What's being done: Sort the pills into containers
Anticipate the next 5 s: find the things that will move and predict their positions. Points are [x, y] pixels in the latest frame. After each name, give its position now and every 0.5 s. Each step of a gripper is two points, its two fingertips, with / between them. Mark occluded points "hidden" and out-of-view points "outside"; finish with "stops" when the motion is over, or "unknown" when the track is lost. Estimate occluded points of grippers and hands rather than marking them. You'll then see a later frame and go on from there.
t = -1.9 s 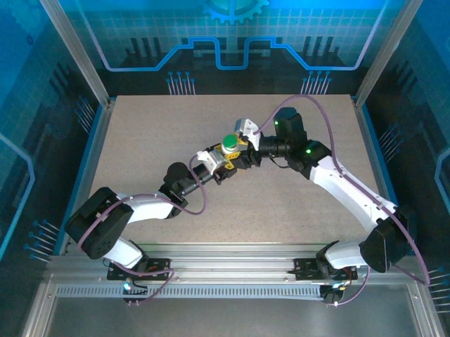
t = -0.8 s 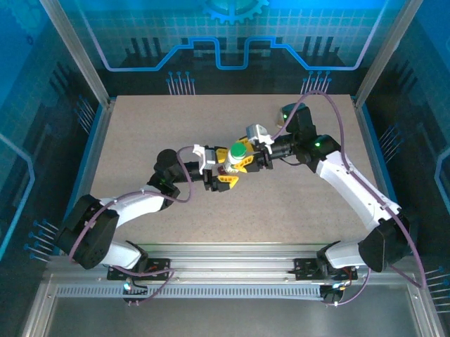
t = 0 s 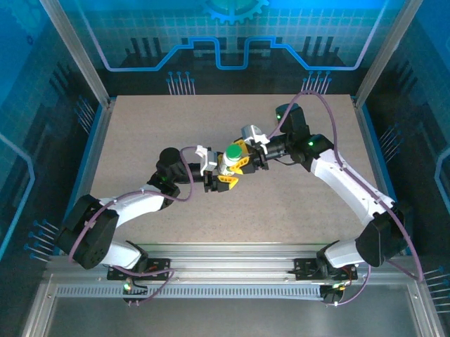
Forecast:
white pill bottle with green cap: [230, 159] [229, 157] [229, 157] [226, 155] [222, 151] [224, 153] [223, 156] [224, 158] [225, 159] [224, 162] [222, 165]
robot's left gripper: [236, 165]/[237, 180] [236, 161]/[239, 176] [235, 160]/[238, 174] [229, 156]/[234, 169] [223, 152]/[231, 163] [225, 154]/[233, 166] [227, 154]/[235, 165] [228, 156]/[236, 167] [228, 157]/[235, 168] [227, 160]/[235, 171] [223, 165]/[230, 176]
robot's right gripper: [231, 166]/[229, 155] [229, 164]/[227, 154] [229, 164]/[228, 154] [237, 160]/[241, 140] [238, 135]/[252, 124] [233, 135]/[247, 124] [220, 144]/[233, 132] [214, 146]/[229, 131] [212, 146]/[228, 130] [217, 144]/[233, 128] [229, 142]/[246, 127]

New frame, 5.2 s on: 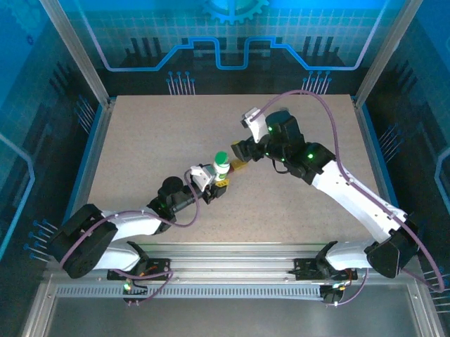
robot's left gripper: [219, 170]/[227, 180] [215, 174]/[224, 183] [212, 172]/[221, 180] [211, 180]/[220, 186] [209, 183]/[218, 189] [206, 180]/[215, 188] [205, 178]/[213, 186] [206, 172]/[212, 182] [205, 173]/[210, 184] [206, 166]/[211, 177] [204, 164]/[207, 175]
robot's right gripper: [235, 144]/[252, 130] [245, 156]/[261, 145] [252, 166]/[268, 157] [253, 164]/[269, 157] stops

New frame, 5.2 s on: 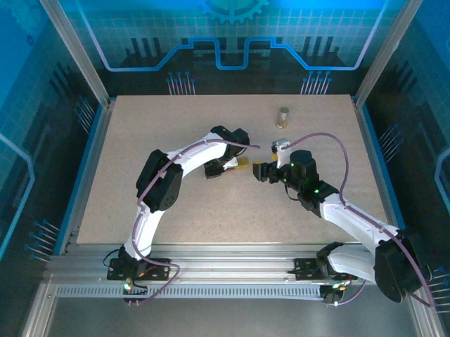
white pill bottle with green cap: hidden hidden hidden [216, 157] [199, 153] [225, 151] [227, 164] [225, 165] [225, 166] hidden hidden
robot's left gripper: [203, 163]/[206, 174] [204, 162]/[206, 173] [202, 165]/[207, 176] [207, 167]/[215, 176] [197, 153]/[208, 164] [213, 160]/[221, 170] [211, 171]/[216, 181] [206, 166]/[211, 176] [207, 165]/[210, 176] [207, 160]/[208, 171] [206, 157]/[206, 168]

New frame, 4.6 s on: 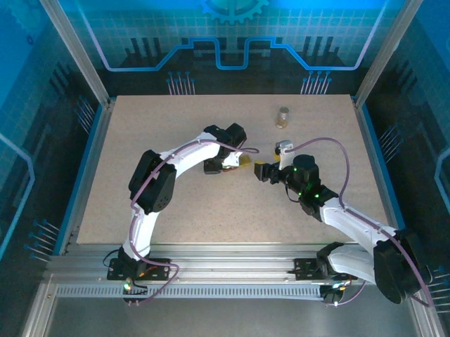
robot's left gripper: [208, 158]/[208, 170] [206, 157]/[206, 168] [208, 154]/[207, 166] [209, 153]/[207, 164] [212, 151]/[208, 162] [213, 149]/[209, 160] [210, 151]/[208, 162] [206, 153]/[206, 165] [206, 156]/[210, 167] [220, 155]/[228, 165] [232, 152]/[236, 165]
robot's right gripper: [256, 162]/[273, 155] [256, 162]/[273, 155] [256, 162]/[273, 156] [257, 162]/[273, 156] [256, 162]/[273, 156] [257, 162]/[273, 156] [257, 161]/[273, 156] [256, 163]/[272, 157] [255, 164]/[270, 159] [249, 160]/[261, 152] [244, 156]/[248, 142]

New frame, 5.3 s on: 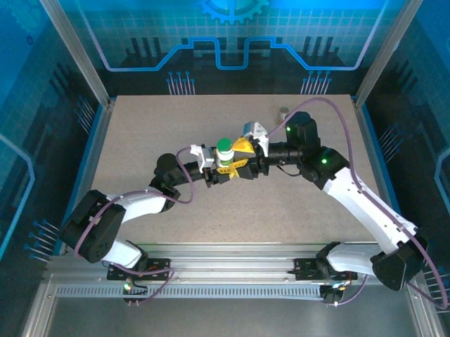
white pill bottle with green cap: [224, 152] [225, 157] [226, 162] [229, 163] [244, 152] [263, 133] [256, 133] stops
robot's left gripper: [232, 156]/[236, 168] [232, 161]/[235, 174] [234, 165]/[237, 178] [235, 168]/[238, 181] [225, 149]/[237, 174] [196, 131]/[221, 141] [188, 135]/[213, 139] [190, 134]/[215, 136] [197, 125]/[222, 124] [226, 124]/[244, 122] [237, 133]/[250, 131]
robot's right gripper: [230, 166]/[233, 149] [228, 169]/[232, 149] [226, 175]/[229, 155] [224, 173]/[225, 161] [241, 150]/[247, 142] [259, 136]/[269, 133] [251, 128]/[261, 127] [249, 129]/[262, 130] [256, 132]/[273, 134] [268, 121]/[281, 123] [261, 126]/[271, 129]

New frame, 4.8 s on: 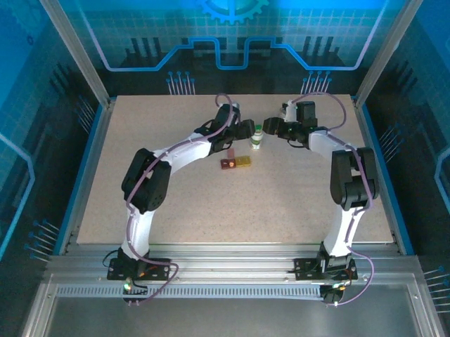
robot's left gripper: [235, 130]/[250, 127] [237, 133]/[251, 131] [238, 136]/[252, 134] [236, 139]/[249, 137] [237, 128]/[250, 125] [240, 131]/[251, 128] [242, 131]/[252, 129] stops
robot's right gripper: [263, 126]/[273, 129] [261, 125]/[271, 128] [261, 120]/[271, 123] [258, 123]/[268, 126] [259, 125]/[266, 127] [258, 126]/[264, 127] stops

